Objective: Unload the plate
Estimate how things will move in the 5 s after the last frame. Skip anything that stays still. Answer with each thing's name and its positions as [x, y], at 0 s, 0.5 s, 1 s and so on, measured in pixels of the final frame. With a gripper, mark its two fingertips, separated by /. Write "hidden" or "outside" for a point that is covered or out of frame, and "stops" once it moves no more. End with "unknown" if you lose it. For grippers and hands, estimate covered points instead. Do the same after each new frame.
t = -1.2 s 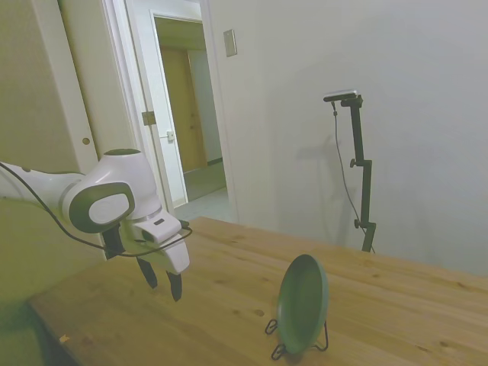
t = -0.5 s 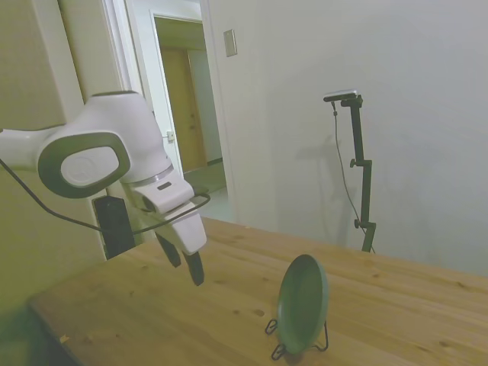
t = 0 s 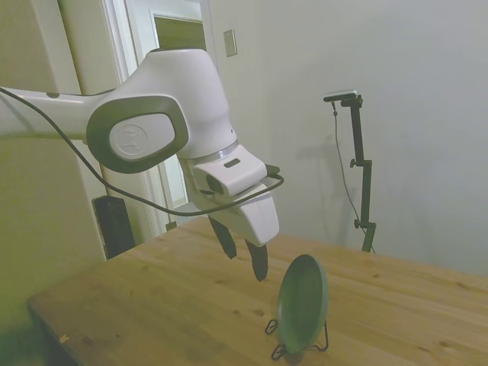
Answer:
green plate: [303, 304] [303, 304] [303, 304] [303, 304] [303, 304] [303, 304] [303, 304] [303, 304] [303, 304] [302, 303] [294, 288]
black wire plate stand: [300, 329] [300, 329] [300, 329] [300, 329] [300, 329] [300, 329] [300, 329] [300, 329] [300, 329] [298, 327] [287, 320]
gripper: [265, 280]/[239, 258] [281, 265]/[252, 246] [329, 246]/[290, 239] [333, 240]/[294, 247] [326, 256]/[286, 265] [342, 259]/[301, 268] [348, 265]/[307, 273] [347, 263]/[307, 271] [339, 265]/[314, 271] [331, 269]/[319, 271] [322, 265]/[321, 265]

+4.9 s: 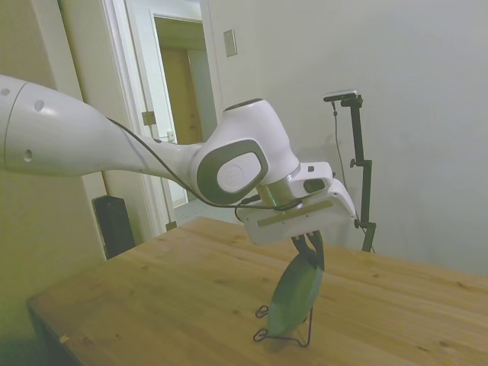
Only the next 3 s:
green plate: [295, 294] [290, 261] [285, 227] [274, 232] [263, 246] [260, 257] [259, 262]
gripper: [322, 268]/[322, 268] [317, 239]/[317, 239] [312, 215]/[312, 215] [296, 235]/[296, 235] [283, 255]/[283, 255] [280, 268]/[280, 268] [280, 271]/[280, 271]

